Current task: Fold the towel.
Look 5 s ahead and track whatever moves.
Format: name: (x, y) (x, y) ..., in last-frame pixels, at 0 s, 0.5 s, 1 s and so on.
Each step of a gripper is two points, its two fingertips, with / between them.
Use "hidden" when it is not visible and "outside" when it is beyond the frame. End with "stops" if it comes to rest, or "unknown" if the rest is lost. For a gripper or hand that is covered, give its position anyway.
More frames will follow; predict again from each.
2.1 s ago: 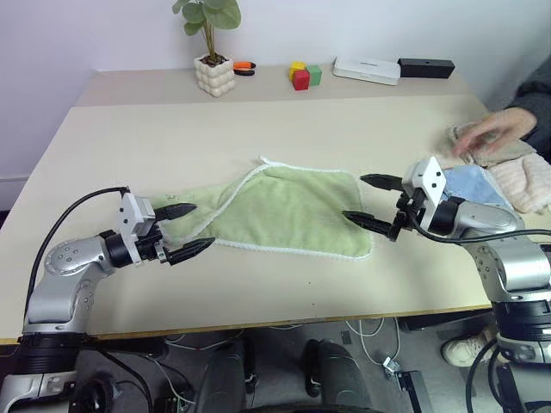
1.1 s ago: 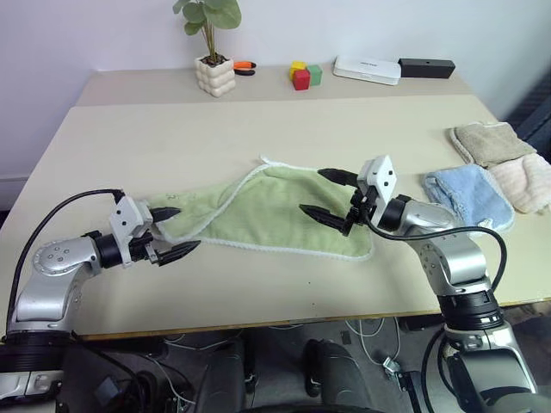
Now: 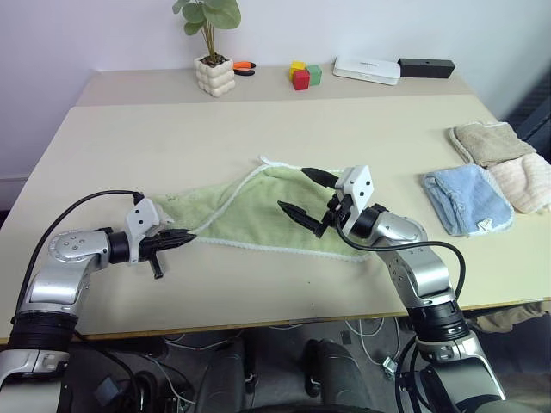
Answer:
light green towel: (269, 213) (268, 211) (265, 212) (264, 213) (264, 213) (265, 214) (269, 201) (255, 94) (257, 131) (261, 196) (268, 206)
left gripper: (192, 231)/(197, 236) (181, 208)/(184, 210) (172, 211)/(175, 213) (178, 229)/(182, 231) (179, 227)/(182, 229) (179, 221)/(182, 223) (172, 190)/(175, 191) (136, 32)/(139, 34) (143, 120)/(146, 123) (159, 227)/(163, 230) (165, 211)/(169, 214)
right gripper: (301, 169)/(277, 201) (311, 163)/(286, 192) (328, 168)/(330, 174) (329, 170)/(329, 173) (330, 174)/(330, 176) (334, 176)/(334, 178) (346, 147)/(346, 150) (373, 42)/(372, 46) (378, 120)/(376, 124) (373, 217)/(371, 222) (381, 207)/(380, 212)

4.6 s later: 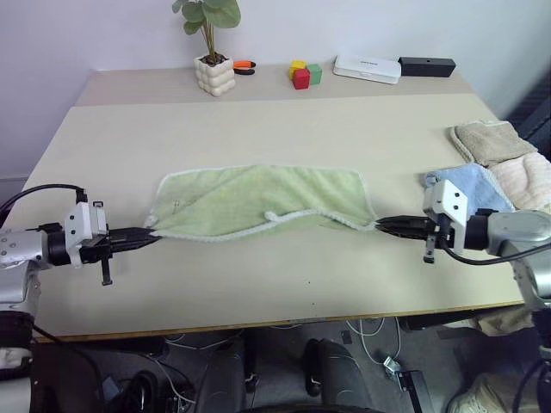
light green towel: (262, 200) (269, 207) (277, 215) (276, 209) stops
left gripper: (159, 233)/(163, 237) (166, 207)/(170, 211) (173, 182)/(176, 185) (181, 178)/(184, 181) (173, 174)/(185, 186) (176, 149)/(193, 164) (206, 150)/(210, 150) (211, 181)/(214, 181) (190, 185)/(201, 187) (194, 184)/(209, 202) (198, 182)/(216, 210)
right gripper: (376, 221)/(375, 226) (382, 205)/(381, 210) (388, 188)/(387, 194) (384, 174)/(382, 178) (385, 171)/(375, 186) (366, 158)/(351, 176) (330, 159)/(326, 161) (339, 180)/(335, 182) (363, 187)/(354, 185) (374, 202)/(371, 206) (381, 208)/(381, 215)

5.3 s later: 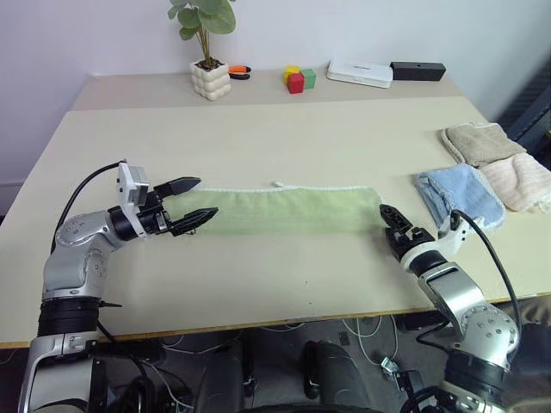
light green towel: (270, 210) (275, 208) (281, 208) (271, 209) (263, 210) (261, 210) (259, 210) (257, 211) (257, 211) (257, 210) (264, 208)
left gripper: (201, 180)/(219, 208) (197, 183)/(217, 212) (197, 184)/(217, 212) (197, 185)/(218, 214) (197, 186)/(219, 214) (197, 185)/(219, 213) (198, 187)/(220, 213) (199, 203)/(224, 222) (189, 228)/(212, 230) (191, 231)/(197, 234) (202, 215)/(205, 218)
right gripper: (381, 204)/(381, 209) (386, 202)/(385, 206) (364, 202)/(363, 206) (316, 209)/(314, 213) (278, 214)/(273, 219) (299, 172)/(284, 180) (309, 166)/(304, 170) (301, 185)/(292, 192) (299, 183)/(278, 202) (305, 166)/(282, 191) (321, 167)/(298, 192)

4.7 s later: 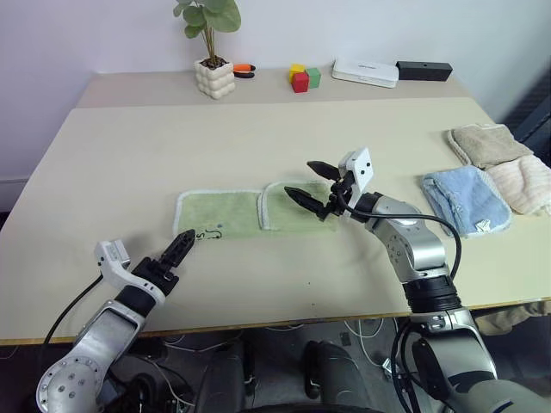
light green towel: (258, 210) (269, 207) (279, 205) (299, 200) (305, 203) stops
left gripper: (193, 229)/(195, 231) (208, 206)/(211, 208) (224, 182)/(226, 185) (306, 191)/(309, 192) (331, 207)/(342, 215) (330, 213)/(349, 233) (311, 191)/(322, 201) (293, 169)/(296, 169) (287, 174)/(289, 176) (276, 173)/(277, 177) (266, 172)/(265, 177)
right gripper: (307, 163)/(283, 187) (330, 170)/(308, 196) (354, 177)/(332, 206) (371, 187)/(349, 219) (382, 181)/(355, 213) (375, 166)/(349, 193) (343, 167)/(328, 182) (311, 169)/(307, 170) (318, 178)/(315, 179) (321, 179)/(318, 180) (324, 181)/(321, 181)

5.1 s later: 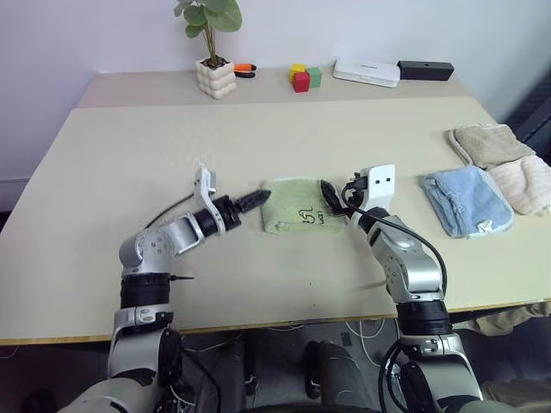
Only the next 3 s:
light green towel: (303, 206) (312, 204) (323, 203) (271, 179) (152, 172) (104, 181) (114, 187)
left gripper: (271, 191)/(268, 200) (292, 199)/(289, 205) (304, 201)/(301, 205) (249, 182)/(249, 186) (139, 186)/(140, 189) (101, 199)/(102, 203) (118, 203)/(119, 209)
right gripper: (324, 181)/(321, 180) (321, 181)/(319, 181) (355, 160)/(335, 172) (368, 172)/(343, 201) (351, 184)/(333, 219) (344, 180)/(327, 215) (343, 180)/(325, 214)

